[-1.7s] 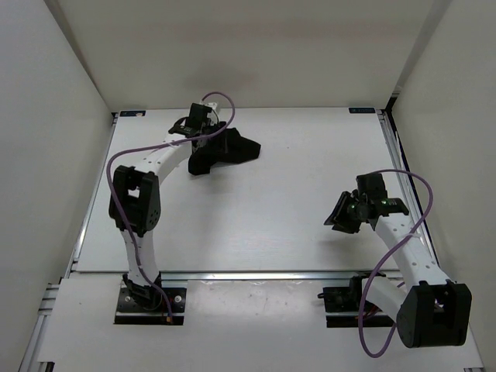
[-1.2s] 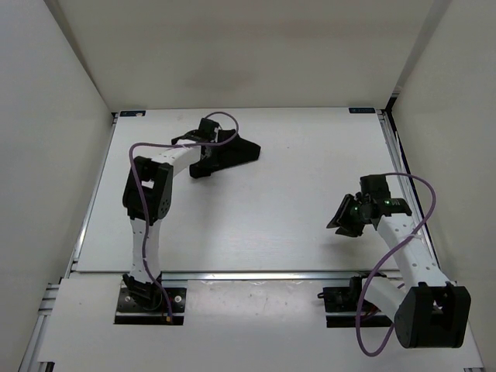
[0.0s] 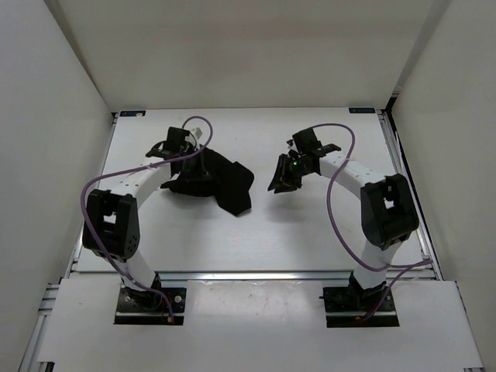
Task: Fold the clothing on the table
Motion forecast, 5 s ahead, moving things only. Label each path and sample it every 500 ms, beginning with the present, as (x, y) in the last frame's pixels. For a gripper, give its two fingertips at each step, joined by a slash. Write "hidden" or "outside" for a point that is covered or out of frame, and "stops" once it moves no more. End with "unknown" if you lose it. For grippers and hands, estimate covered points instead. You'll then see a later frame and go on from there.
black cloth: (215, 181) (246, 215) (258, 227) (258, 227) (263, 212) (265, 204) (264, 204) (264, 204) (265, 204) (266, 204) (267, 200)
robot's left gripper: (212, 178)/(212, 178) (265, 216)/(273, 218) (222, 175)/(235, 175) (218, 219)/(226, 219) (229, 222)/(229, 222) (227, 216)/(245, 212) (216, 226)/(233, 221) (222, 228)/(230, 221) (224, 225)/(227, 221) (233, 230)/(233, 230) (231, 213)/(231, 213)
robot's right gripper: (269, 189)/(274, 191) (285, 178)/(292, 181) (291, 197)/(299, 200) (291, 227)/(297, 229) (282, 174)/(284, 176) (288, 157)/(296, 160) (297, 225)/(306, 228) (298, 229)/(307, 233) (298, 231)/(307, 236) (297, 232)/(306, 237) (301, 243)/(308, 246)

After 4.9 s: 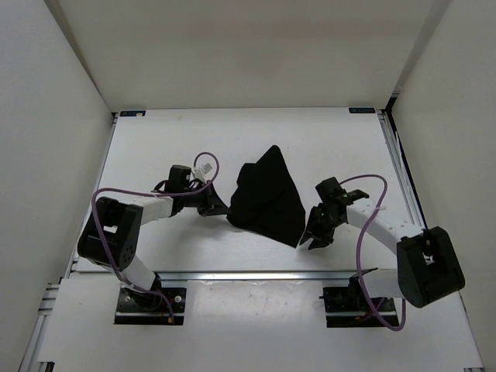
black cloth: (268, 199) (264, 203) (267, 207) (273, 210) (275, 210) (275, 211) (275, 211) (273, 210) (276, 177) (277, 171) (275, 188)
robot's left gripper: (231, 212)/(231, 212) (228, 221)/(228, 221) (223, 229)/(223, 229) (218, 224)/(233, 219) (228, 231)/(240, 225) (239, 234)/(243, 232) (240, 234)/(240, 234) (239, 235)/(239, 235) (240, 161)/(240, 161) (230, 140)/(230, 140) (211, 147)/(211, 147)
robot's right gripper: (301, 243)/(309, 247) (297, 234)/(304, 238) (313, 236)/(313, 236) (315, 241)/(318, 243) (321, 233)/(324, 236) (320, 246)/(324, 249) (318, 246)/(323, 251) (315, 245)/(315, 245) (326, 157)/(326, 157) (312, 162)/(312, 162) (339, 145)/(339, 145)

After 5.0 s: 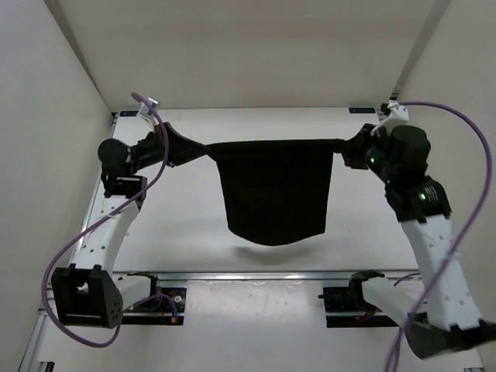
black cloth: (275, 188) (280, 159) (275, 161) (270, 217) (271, 221) (273, 217) (273, 214) (273, 214) (273, 214) (276, 214) (271, 215)
robot's left gripper: (210, 148)/(210, 148) (235, 131)/(235, 131) (226, 169)/(226, 169) (219, 235)/(219, 235) (228, 215)/(228, 215) (233, 206)/(233, 206) (231, 193)/(235, 190) (228, 171)/(228, 171) (238, 219)/(238, 219) (239, 223)/(239, 223) (234, 224)/(234, 224)
robot's right gripper: (340, 144)/(340, 144) (335, 119)/(335, 119) (324, 175)/(324, 175) (315, 246)/(315, 246) (318, 231)/(318, 231) (318, 215)/(318, 215) (316, 194)/(319, 196) (311, 175)/(311, 175) (288, 219)/(288, 219) (284, 218)/(284, 218) (281, 170)/(281, 170)

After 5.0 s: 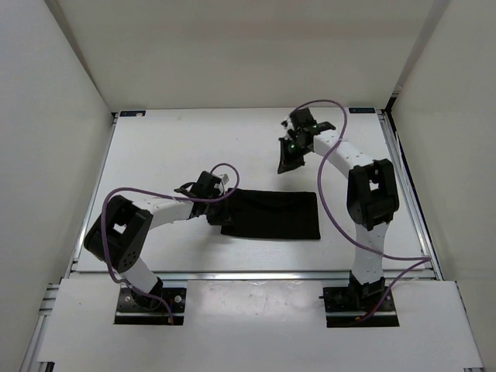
black cloth: (271, 215) (270, 215) (268, 215) (266, 215) (266, 215) (266, 215) (266, 215) (265, 215) (286, 215) (286, 209) (279, 209)
robot's left gripper: (233, 224)/(233, 224) (232, 224)/(232, 224) (231, 224)/(231, 224) (220, 186)/(223, 185) (207, 206)/(213, 204) (217, 213)/(217, 212) (221, 214)/(221, 214) (222, 214)/(222, 214) (241, 221)/(241, 221) (250, 219)/(250, 219) (251, 220)/(251, 220)
robot's right gripper: (279, 172)/(279, 172) (273, 216)/(273, 216) (283, 176)/(283, 176) (297, 193)/(302, 193) (322, 216)/(331, 220) (323, 224)/(331, 230) (312, 222)/(320, 227) (304, 218)/(304, 218) (324, 213)/(324, 213) (311, 192)/(311, 192) (284, 192)/(284, 192)

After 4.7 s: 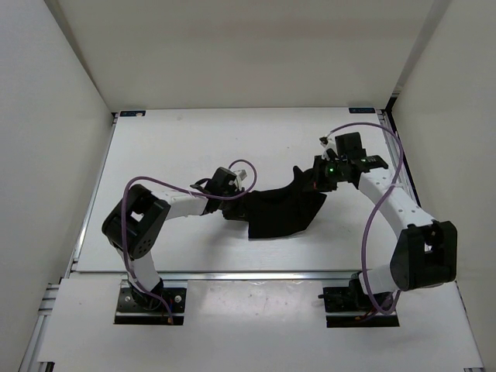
black cloth: (284, 207) (275, 211) (269, 214) (263, 212) (262, 213) (262, 213) (262, 213) (262, 213) (260, 216) (252, 225) (251, 225)
robot's left gripper: (250, 219)/(250, 219) (251, 219)/(251, 219) (245, 218)/(245, 218) (240, 216)/(240, 216) (223, 204)/(223, 204) (234, 196)/(234, 196) (225, 196)/(225, 196) (258, 192)/(258, 192) (248, 224)/(248, 224) (236, 236)/(236, 236) (228, 188)/(228, 188)
robot's right gripper: (303, 190)/(303, 190) (276, 199)/(276, 199) (262, 208)/(262, 208) (234, 199)/(242, 198) (255, 196)/(255, 196) (273, 208)/(273, 208) (249, 218)/(249, 218) (270, 194)/(270, 194) (267, 194)/(267, 194) (270, 194)/(270, 194) (277, 192)/(279, 193)

